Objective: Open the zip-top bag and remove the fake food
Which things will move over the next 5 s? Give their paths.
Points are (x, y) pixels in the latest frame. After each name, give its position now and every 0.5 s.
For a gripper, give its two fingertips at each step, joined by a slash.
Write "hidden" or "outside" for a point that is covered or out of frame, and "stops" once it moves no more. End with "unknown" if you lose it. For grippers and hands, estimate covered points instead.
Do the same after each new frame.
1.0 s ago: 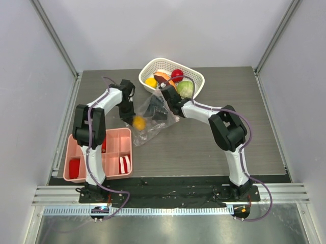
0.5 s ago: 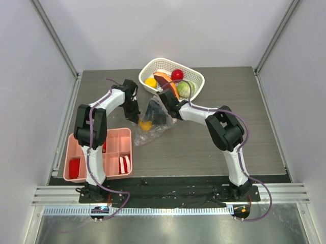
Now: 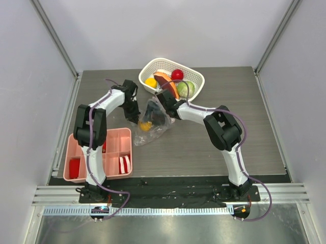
clear zip-top bag: (153, 121) (153, 117) (157, 111) (158, 103) (158, 94) (157, 91) (155, 92) (157, 95) (159, 97) (157, 92) (146, 101)
fake orange fruit: (146, 125) (150, 119) (153, 112) (155, 105) (155, 94) (153, 89) (153, 93) (154, 96) (156, 95) (153, 87) (158, 96)
robot's left gripper: (138, 123)/(139, 123) (136, 109)/(142, 107) (139, 111)/(146, 107) (140, 113)/(143, 109) (134, 117)/(142, 105) (133, 118)/(140, 107) (136, 111)/(136, 110) (122, 113)/(123, 113) (132, 118)/(137, 108) (138, 108)/(139, 105) (125, 111)/(125, 111)
robot's right gripper: (143, 123)/(151, 125) (147, 116)/(156, 117) (151, 104)/(161, 106) (151, 103)/(161, 105) (154, 89)/(162, 95) (152, 85)/(158, 93) (151, 89)/(157, 98) (156, 95)/(164, 101) (154, 92)/(162, 98) (152, 83)/(158, 90) (156, 91)/(163, 98)

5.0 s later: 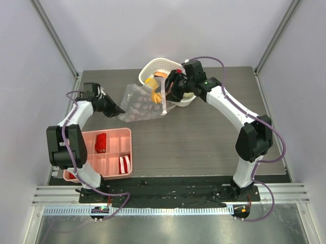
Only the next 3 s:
clear zip-top bag: (145, 102) (143, 111) (146, 115) stops
fake orange fruit: (158, 96) (164, 97) (177, 86) (172, 85) (167, 85) (160, 84) (160, 84)
robot's left gripper: (124, 112)/(124, 112) (112, 123)/(119, 117) (109, 115)/(121, 106) (126, 114)/(140, 107) (137, 115)/(153, 110) (159, 131)/(175, 133) (151, 134)/(167, 137)
robot's right gripper: (157, 92)/(164, 98) (162, 96)/(170, 101) (174, 82)/(183, 86) (170, 83)/(179, 86) (167, 78)/(182, 82) (181, 96)/(198, 100) (207, 121)/(226, 124)

